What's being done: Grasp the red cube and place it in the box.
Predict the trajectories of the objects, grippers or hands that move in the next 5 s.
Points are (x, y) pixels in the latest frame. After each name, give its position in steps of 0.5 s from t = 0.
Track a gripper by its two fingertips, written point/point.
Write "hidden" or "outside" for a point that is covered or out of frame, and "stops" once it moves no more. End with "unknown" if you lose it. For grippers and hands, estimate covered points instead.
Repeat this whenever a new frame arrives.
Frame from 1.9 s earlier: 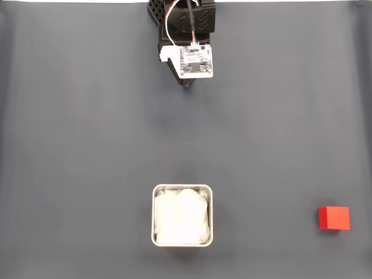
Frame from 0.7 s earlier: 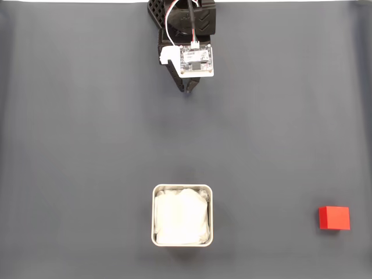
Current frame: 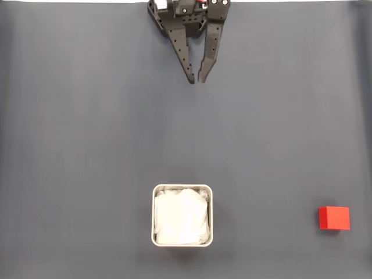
black robot gripper: (193, 83)/(201, 82) (183, 88)/(191, 88) (198, 99)/(210, 98) (230, 115)/(248, 110) (261, 131)/(285, 122) (284, 153)/(318, 136) (302, 173)/(343, 145) (311, 191)/(354, 159) (314, 202)/(357, 173) (317, 211)/(359, 183) (318, 217)/(359, 191)

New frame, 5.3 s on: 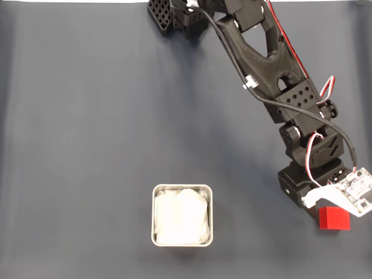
red cube: (334, 218) (334, 218) (339, 217) (346, 216) (349, 214) (352, 213) (351, 213) (352, 212) (352, 209) (317, 211) (283, 213)
black robot gripper: (319, 221)/(359, 195) (321, 224)/(360, 199) (329, 223)/(365, 196) (336, 223)/(368, 194) (340, 221)/(368, 195) (341, 220)/(365, 199) (338, 220)/(359, 203) (339, 219)/(360, 203) (339, 216)/(360, 200) (302, 217)/(329, 204) (265, 217)/(298, 208)

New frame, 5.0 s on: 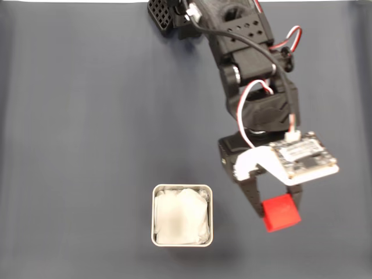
red cube: (281, 213) (248, 209) (216, 206) (190, 203) (188, 206) (187, 209) (185, 212) (182, 212) (179, 212) stops
black robot gripper: (262, 217)/(296, 208) (231, 212)/(265, 208) (200, 207)/(233, 207) (175, 203)/(207, 208) (173, 206)/(205, 210) (172, 209)/(204, 213) (171, 212)/(205, 215) (170, 212)/(217, 211) (170, 212)/(230, 208) (170, 203)/(234, 196) (177, 155)/(205, 153)

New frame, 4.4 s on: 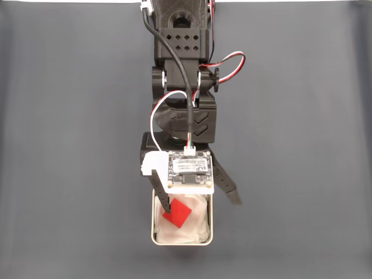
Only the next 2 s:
black robot gripper: (169, 213)/(239, 205) (176, 165)/(211, 161) (180, 119)/(187, 119) (179, 87)/(184, 89) (179, 85)/(184, 87)

